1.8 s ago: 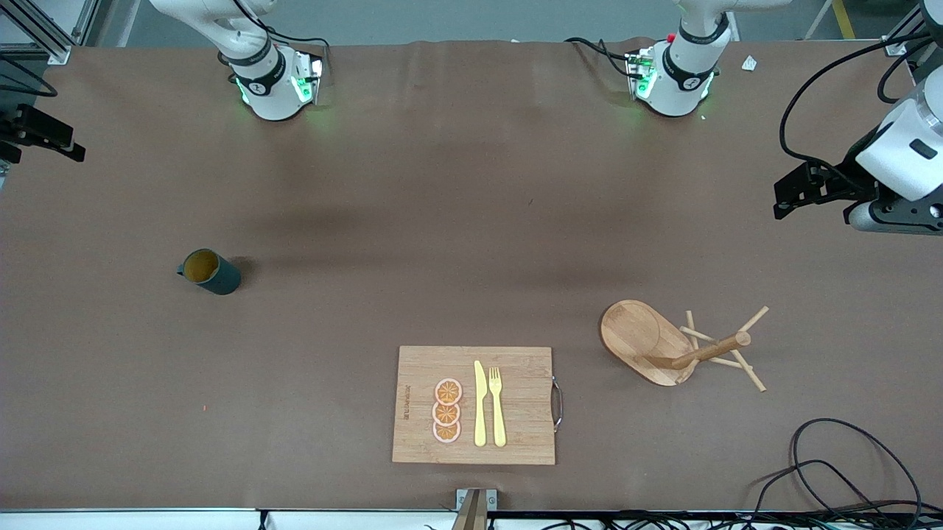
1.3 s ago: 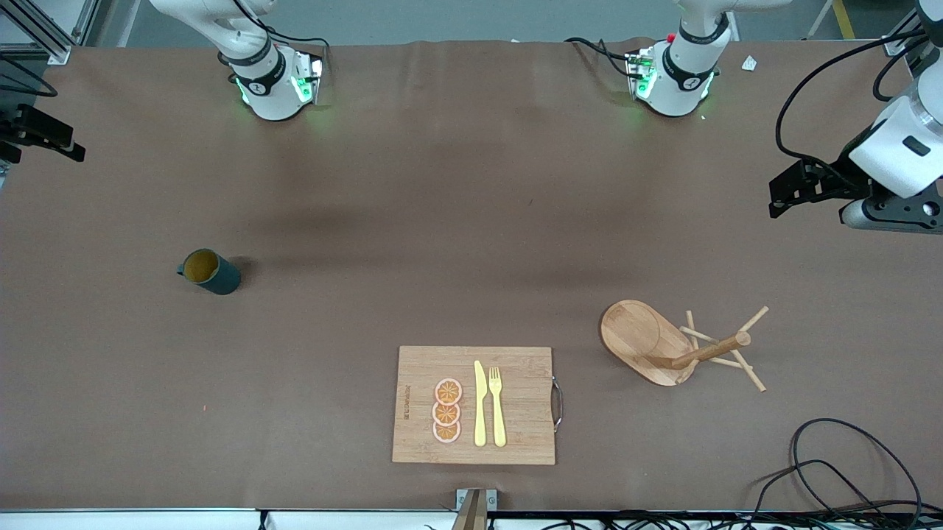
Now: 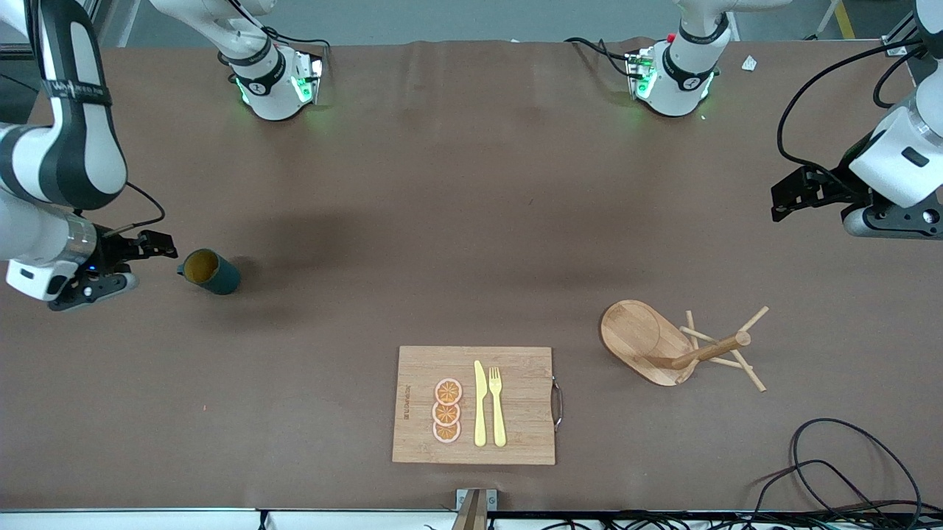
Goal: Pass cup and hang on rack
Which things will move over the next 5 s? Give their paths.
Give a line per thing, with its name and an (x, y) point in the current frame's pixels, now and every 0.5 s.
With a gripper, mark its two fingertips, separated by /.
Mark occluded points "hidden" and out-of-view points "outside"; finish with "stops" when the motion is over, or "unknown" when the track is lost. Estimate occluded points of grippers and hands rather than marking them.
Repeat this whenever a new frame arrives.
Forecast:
dark teal mug: (211, 272) (211, 272) (211, 272) (215, 272) (250, 268) (334, 253) (430, 227) (483, 221) (495, 230) stops
robot's right gripper: (128, 268)/(171, 253) (153, 291)/(188, 268) (176, 291)/(201, 272) (197, 284)/(198, 282) (223, 280)/(225, 279) (321, 261)/(322, 260) (411, 231)/(413, 231) (463, 224)/(465, 223) (477, 230)/(479, 230) (478, 233)/(485, 233) (462, 231)/(497, 230)

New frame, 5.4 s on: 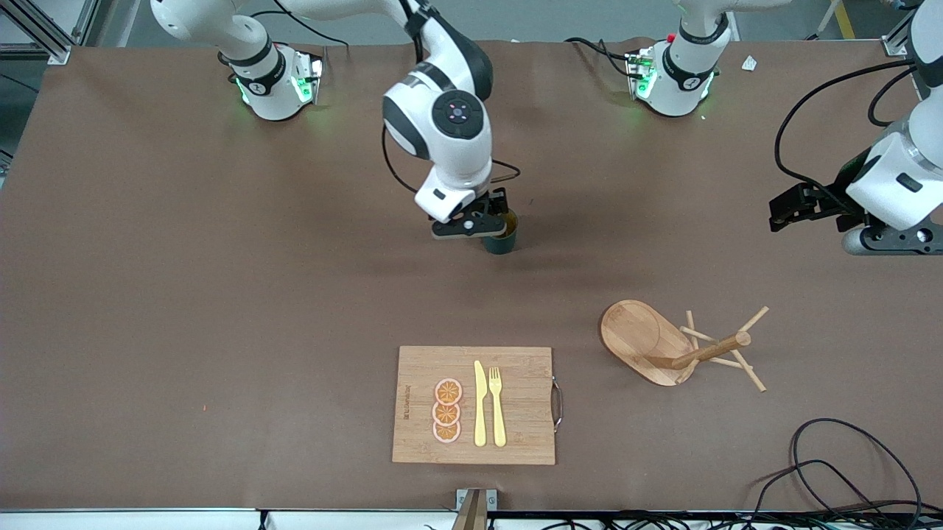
robot's left gripper: (774, 226)/(835, 226) (702, 211)/(762, 206) (588, 172)/(645, 156) (494, 165)/(539, 142) (465, 192)/(500, 169) (465, 214)/(494, 189) (469, 220)/(496, 196) (474, 229)/(499, 204) (473, 221)/(494, 202) (476, 224)/(494, 208) (479, 226)/(496, 211)
robot's right gripper: (446, 223)/(489, 219) (310, 253)/(358, 243) (155, 249)/(209, 248) (101, 239)/(155, 244) (73, 227)/(131, 232) (86, 224)/(144, 228) (87, 224)/(145, 227) (89, 222)/(146, 225) (89, 222)/(146, 225) (89, 222)/(146, 225) (78, 215)/(137, 219)

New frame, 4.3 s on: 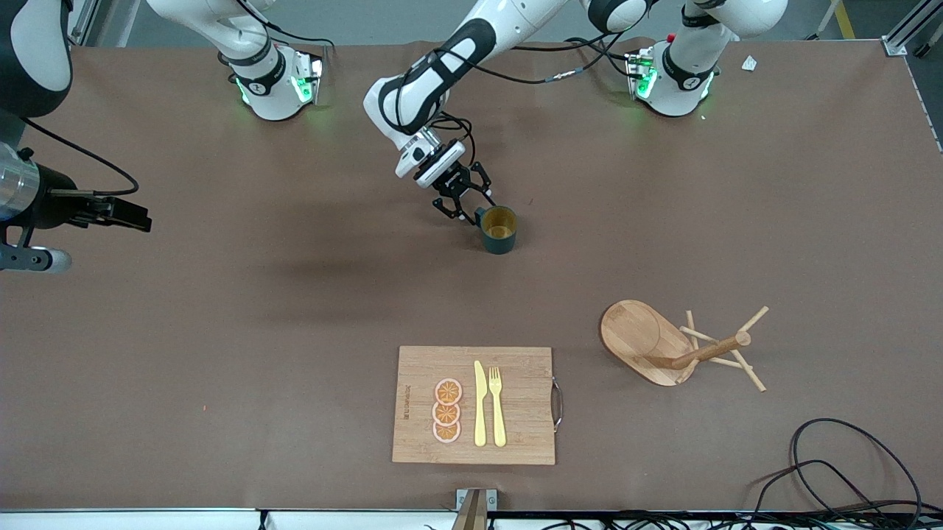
dark teal mug: (498, 230) (497, 232) (497, 235) (492, 236) (492, 229) (498, 234) (518, 254) (563, 276) (617, 291) (653, 298) (663, 308)
robot's left gripper: (474, 223)/(493, 205) (478, 226)/(495, 210) (484, 223)/(492, 216) (483, 223)/(489, 217) (478, 216)/(485, 209) (475, 214)/(483, 207) (508, 237)/(516, 228) (565, 270)/(571, 260) (637, 281)/(642, 271) (671, 288)/(673, 278) (684, 300)/(686, 292)
robot's right gripper: (89, 222)/(146, 225) (86, 221)/(144, 225) (51, 181)/(112, 185) (25, 159)/(86, 167) (36, 161)/(96, 167) (36, 158)/(97, 165) (32, 156)/(93, 161) (21, 145)/(83, 150) stops

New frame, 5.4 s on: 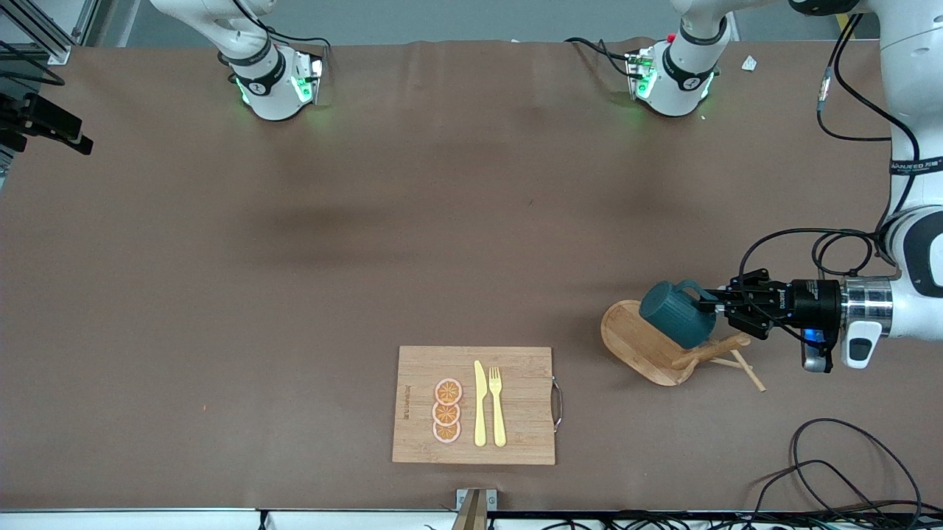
dark teal mug: (678, 314) (687, 318) (685, 332) stops
robot's left gripper: (699, 305)/(700, 297) (713, 309)/(713, 301) (714, 312)/(714, 300) (719, 317)/(719, 295) (740, 306)/(743, 272) (742, 263)/(775, 239) (771, 241)/(828, 230) (773, 208)/(835, 202) (762, 206)/(826, 206) (811, 199)/(878, 197) (828, 208)/(896, 204)

